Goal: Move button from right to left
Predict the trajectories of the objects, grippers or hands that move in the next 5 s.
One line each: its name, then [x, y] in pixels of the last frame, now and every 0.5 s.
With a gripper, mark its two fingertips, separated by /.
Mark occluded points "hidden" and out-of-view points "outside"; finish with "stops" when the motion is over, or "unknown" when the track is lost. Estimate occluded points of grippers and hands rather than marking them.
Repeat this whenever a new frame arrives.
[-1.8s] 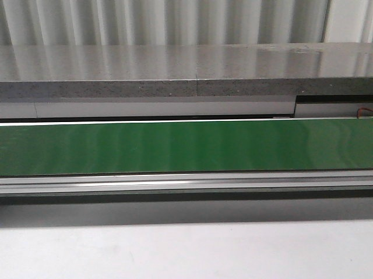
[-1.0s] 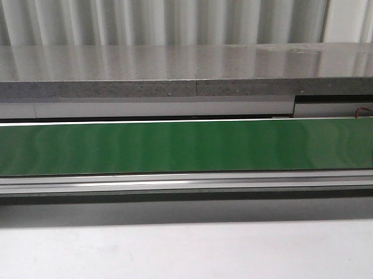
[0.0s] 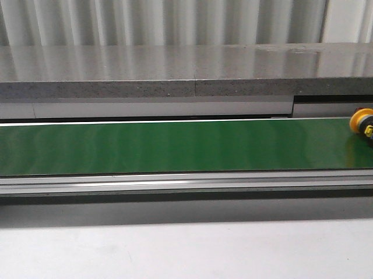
yellow push button with blue base: [371, 131] [356, 133] [336, 134] [314, 135] [293, 135] [269, 136] [248, 136] [227, 137] [204, 137] [182, 138] [160, 138]

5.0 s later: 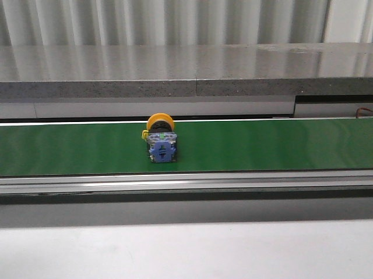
yellow push button with blue base: [160, 138] [138, 138] [120, 139] [102, 139] [83, 139] hidden hidden hidden hidden hidden hidden
robot's left gripper: outside [24, 80]/[76, 73] [89, 120]/[136, 120] [76, 153]/[122, 158] [74, 162]/[99, 165] outside outside outside outside stops

